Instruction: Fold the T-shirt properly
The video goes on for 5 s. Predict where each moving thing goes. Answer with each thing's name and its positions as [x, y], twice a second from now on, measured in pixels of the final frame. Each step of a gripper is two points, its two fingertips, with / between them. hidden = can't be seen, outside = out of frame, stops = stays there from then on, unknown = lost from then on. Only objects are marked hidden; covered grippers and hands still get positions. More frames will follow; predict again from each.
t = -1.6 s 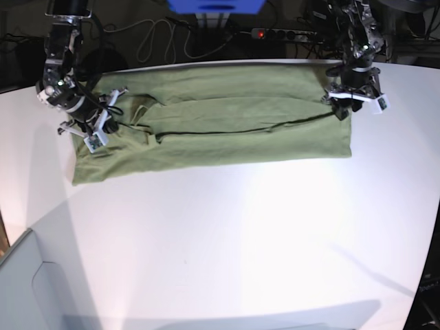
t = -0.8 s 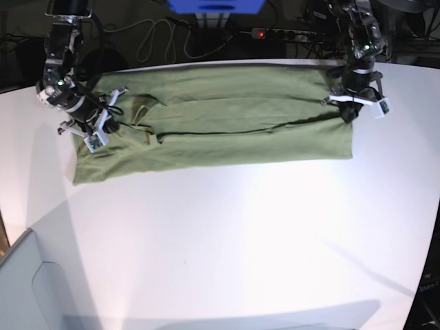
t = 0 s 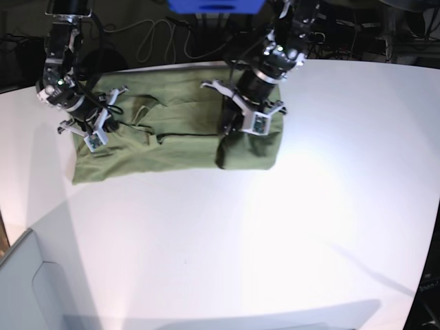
green T-shirt: [176, 122] [171, 122] [166, 122] stops
robot's left gripper: [238, 134]/[236, 134] [205, 143]/[203, 143] [186, 142]/[185, 141] [181, 142]/[180, 141] [201, 163]/[186, 157] [225, 140]/[212, 136] [159, 107]/[149, 96] [181, 114]/[170, 104] [157, 100]/[148, 88] [208, 115]/[197, 104] [262, 123]/[250, 116]
robot's right gripper: [109, 133]/[108, 134] [109, 133]/[108, 134] [109, 133]/[108, 134] [109, 133]/[108, 134] [109, 133]/[108, 134] [109, 134]/[108, 134] [109, 134]/[108, 134] [106, 147]/[105, 147] [88, 144]/[61, 152] [94, 132]/[69, 136] [96, 132]/[72, 134]

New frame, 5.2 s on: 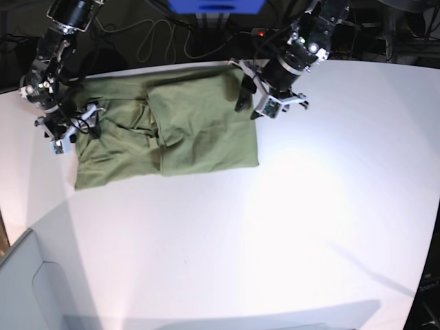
green T-shirt: [166, 124] [167, 124] [168, 122] [165, 122] [166, 122] [167, 122] [167, 122] [166, 122] [166, 122] [169, 121] [179, 121]
robot's left gripper: [262, 123]/[250, 117] [270, 120]/[257, 114] [274, 124]/[261, 119] stops
robot's right gripper: [95, 133]/[74, 135] [87, 133]/[86, 133] [95, 137]/[94, 137] [134, 150]/[133, 150] [133, 151]/[124, 155] [102, 135]/[74, 137] [105, 131]/[78, 132] [93, 137]/[65, 138] [97, 131]/[71, 131] [110, 127]/[95, 129] [103, 129]/[101, 129]

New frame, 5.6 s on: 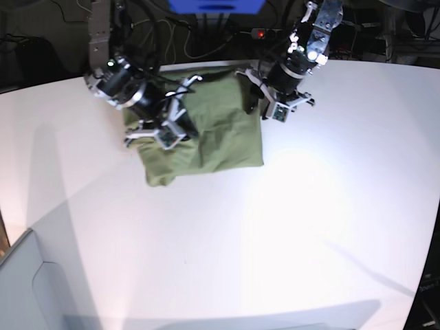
green T-shirt: [197, 121] [214, 120] [219, 120] [219, 118] [219, 116] stops
robot's left gripper: [273, 119]/[261, 114] [273, 115]/[260, 111] [273, 113]/[260, 108] [274, 110]/[261, 105] [284, 116]/[271, 112] [329, 121]/[315, 119] [360, 122]/[348, 123] [352, 127]/[339, 128] [353, 120]/[340, 122] [364, 121]/[352, 123] [388, 111]/[368, 116]
robot's right gripper: [189, 143]/[187, 145] [237, 128]/[235, 130] [250, 122]/[239, 134] [228, 143]/[204, 163] [187, 155]/[185, 157] [230, 147]/[229, 147] [225, 157]/[225, 157] [161, 152]/[150, 158] [204, 116]/[195, 125] [211, 94]/[203, 105] [226, 133]/[217, 141]

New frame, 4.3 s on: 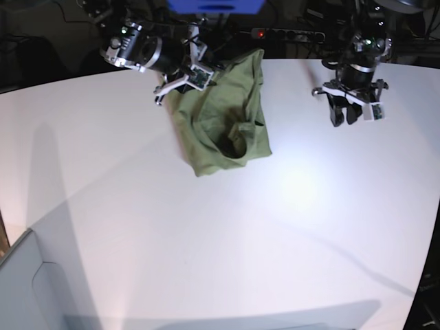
green T-shirt: [220, 114] [220, 114] [220, 114] [222, 115] [223, 115] [225, 116] [225, 117] [221, 119] [214, 126] [210, 131] [210, 131]
robot's left gripper: [358, 120]/[346, 122] [381, 113]/[363, 117] [387, 109]/[367, 114] [385, 107]/[365, 112] [386, 109]/[366, 114] [388, 112]/[367, 117] [366, 118]/[346, 122] [363, 115]/[342, 118] [362, 115]/[342, 118] [358, 115]/[338, 118] [352, 117]/[331, 120]
robot's right gripper: [218, 79]/[210, 90] [221, 132]/[212, 142] [254, 138]/[246, 147] [268, 139]/[249, 160] [262, 119]/[244, 137] [275, 102]/[259, 126] [207, 143]/[184, 160] [209, 162]/[187, 176] [178, 173]/[156, 182] [170, 149]/[145, 160] [180, 112]/[157, 122]

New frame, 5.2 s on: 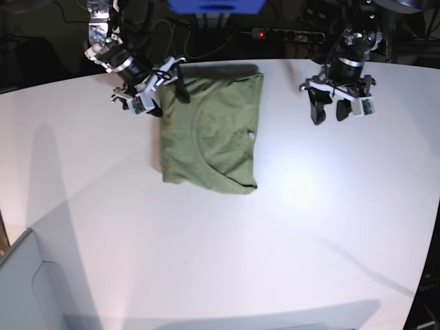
green T-shirt: [210, 131] [210, 131] [209, 131] [204, 134] [205, 138] [214, 140] [214, 144] [214, 148] stops
robot's left gripper: [349, 117]/[329, 120] [292, 108]/[268, 110] [263, 93]/[239, 93] [248, 90]/[238, 89] [246, 98]/[243, 98] [272, 119]/[270, 118] [255, 134]/[254, 130] [263, 176]/[261, 161] [271, 208]/[265, 180] [328, 215]/[312, 191] [412, 182]/[385, 177]
robot's right gripper: [179, 108]/[156, 117] [149, 110]/[124, 118] [148, 100]/[123, 108] [145, 97]/[120, 105] [134, 95]/[109, 102] [133, 99]/[108, 106] [125, 115]/[99, 122] [125, 132]/[99, 140] [136, 158]/[127, 161] [146, 165]/[145, 165] [148, 139]/[148, 139]

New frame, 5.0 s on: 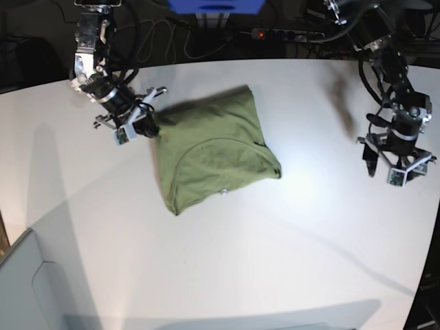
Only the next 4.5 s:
green T-shirt: [213, 148] [212, 146] [211, 145] [208, 142] stops
robot's left gripper: [412, 182]/[385, 177] [403, 150]/[377, 145] [409, 125]/[384, 125] [412, 111]/[387, 112] [402, 92]/[378, 93] [398, 78]/[373, 78] [340, 31]/[340, 31] [310, 12]/[310, 12] [296, 21]/[296, 21] [294, 24]/[294, 24]
robot's right gripper: [148, 139]/[148, 139] [139, 154]/[139, 155] [163, 143]/[162, 143] [161, 118]/[160, 118] [160, 113]/[160, 113] [118, 129]/[118, 129] [110, 61]/[110, 61] [130, 26]/[129, 26] [149, 24]/[149, 24] [129, 28]/[129, 28]

